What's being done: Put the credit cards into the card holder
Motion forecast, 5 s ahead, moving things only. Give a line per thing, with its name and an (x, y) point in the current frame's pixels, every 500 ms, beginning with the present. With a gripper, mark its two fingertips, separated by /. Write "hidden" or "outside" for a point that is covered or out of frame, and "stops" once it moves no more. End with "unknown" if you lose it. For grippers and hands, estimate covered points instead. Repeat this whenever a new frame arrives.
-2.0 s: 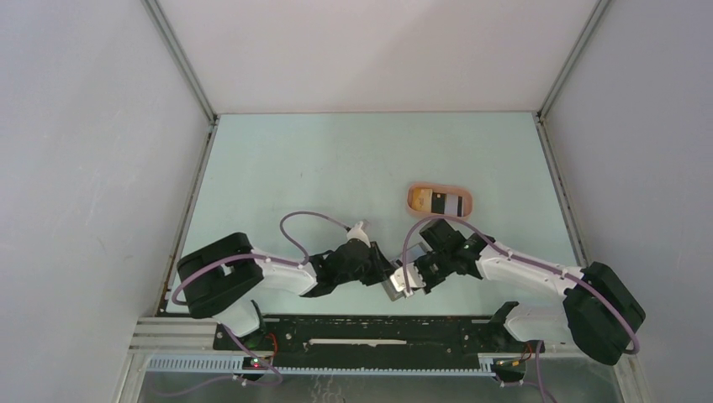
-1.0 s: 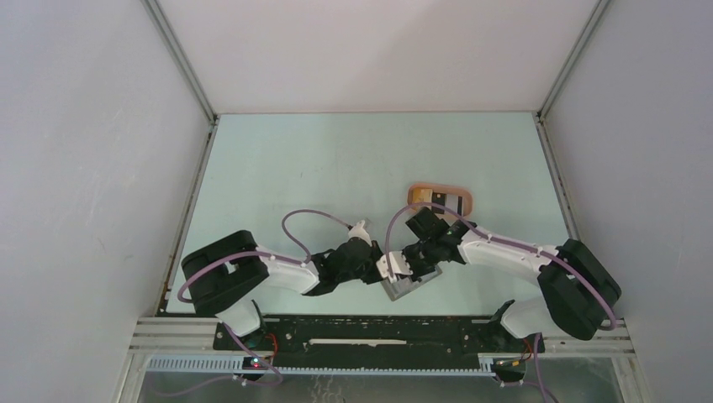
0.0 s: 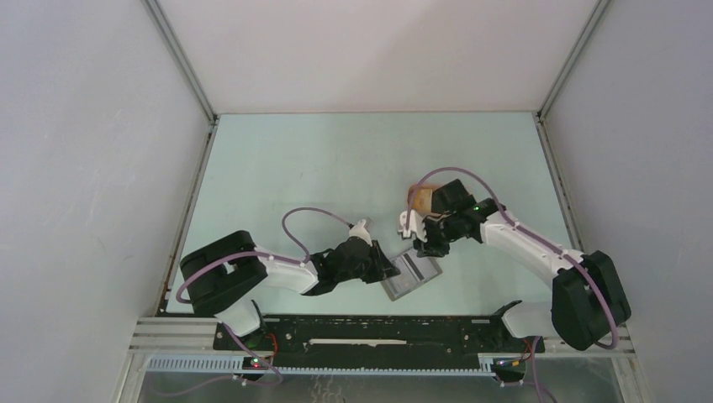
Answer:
robot's left gripper: (397, 271)/(398, 271) (385, 247)/(388, 247) (341, 228)/(366, 233) (356, 261)/(376, 266) (358, 269)/(376, 272) (355, 256)/(369, 258) (356, 255)/(372, 257) (383, 242)/(397, 243) (391, 256)/(403, 258) (390, 258)/(399, 260) (390, 260)/(397, 262)
robot's right gripper: (418, 255)/(417, 248) (431, 252)/(433, 241) (434, 252)/(439, 243) (436, 249)/(436, 249) (434, 228)/(434, 228) (405, 265)/(405, 265) (409, 279)/(409, 277) (411, 279)/(411, 279) (411, 279)/(411, 275) (415, 257)/(417, 249) (414, 262)/(421, 253)

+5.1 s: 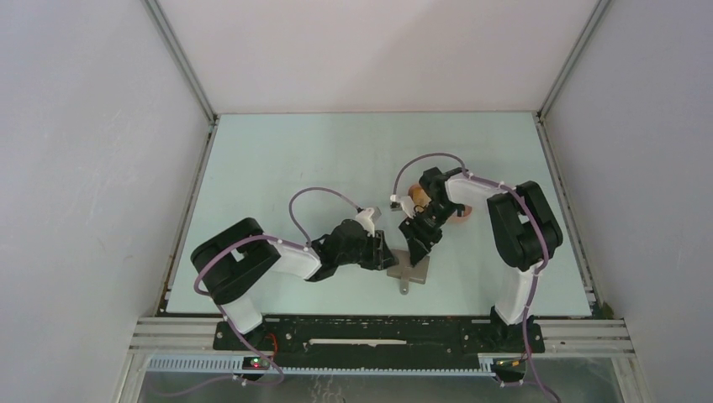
taupe card holder: (408, 267) (407, 271) (407, 262) (410, 243) hidden (421, 262) stops
robot's left gripper: (390, 261)/(397, 262) (390, 263)/(396, 264) (377, 265)/(388, 266) (350, 251)/(366, 253) (344, 255)/(360, 257) (346, 255)/(362, 257) (362, 257)/(376, 260) (405, 245)/(411, 247) (415, 254)/(417, 254) stops
robot's right gripper: (412, 265)/(419, 256) (413, 273)/(417, 269) (412, 267)/(412, 267) (433, 227)/(433, 227) (434, 241)/(435, 239) (426, 277)/(428, 259) (425, 265)/(428, 254) (428, 255)/(430, 253) (431, 243)/(433, 239) (425, 238)/(427, 219) (421, 232)/(423, 222)

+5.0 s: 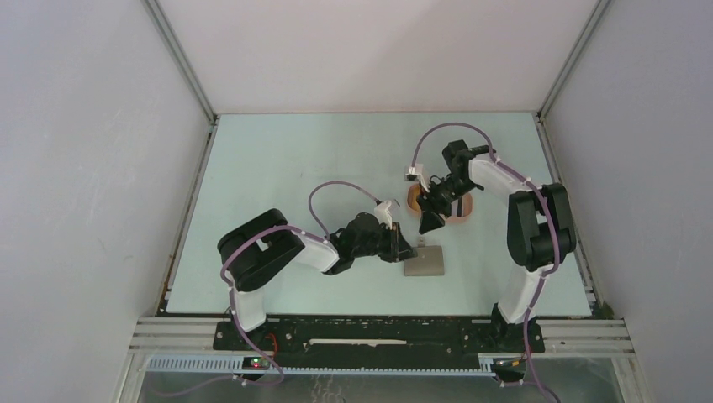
robot's right gripper: (421, 231)/(423, 221) (420, 238)/(421, 229) (420, 240)/(421, 235) (421, 239)/(421, 237) (421, 239)/(421, 239) (425, 241)/(425, 241) (425, 252)/(425, 252) (425, 255)/(425, 255) (425, 256)/(425, 256) (425, 256)/(425, 256) (425, 261)/(425, 261)

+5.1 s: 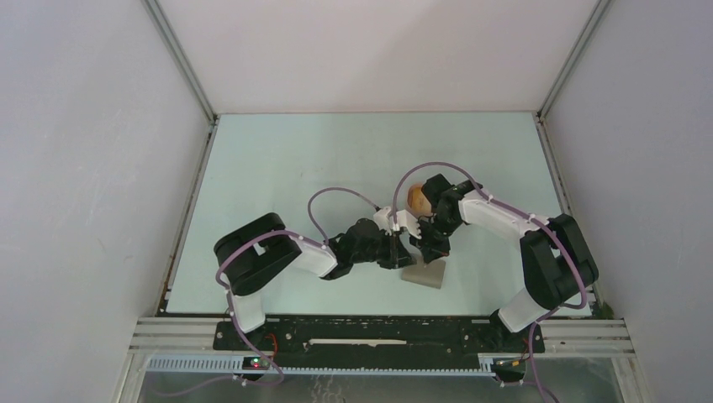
taupe card holder: (423, 271) (423, 272) (423, 272) (423, 274) (422, 274) (421, 273) (417, 269) (397, 249) stops
robot's left gripper: (416, 261)/(416, 261) (416, 262)/(416, 262) (415, 262)/(415, 262) (415, 262)/(415, 262) (415, 262)/(415, 262) (403, 247)/(409, 249) (356, 228)/(370, 237) (323, 227)/(346, 236) (293, 196)/(318, 203) (274, 191)/(302, 202) (269, 197)/(296, 209)
robot's right gripper: (425, 262)/(425, 262) (425, 265)/(425, 265) (425, 267)/(425, 267) (424, 270)/(424, 270) (419, 273)/(419, 272) (433, 265)/(432, 256) (444, 290)/(444, 290) (400, 236)/(400, 233) (442, 201)/(458, 169) (451, 180)/(474, 152) (456, 179)/(481, 154)

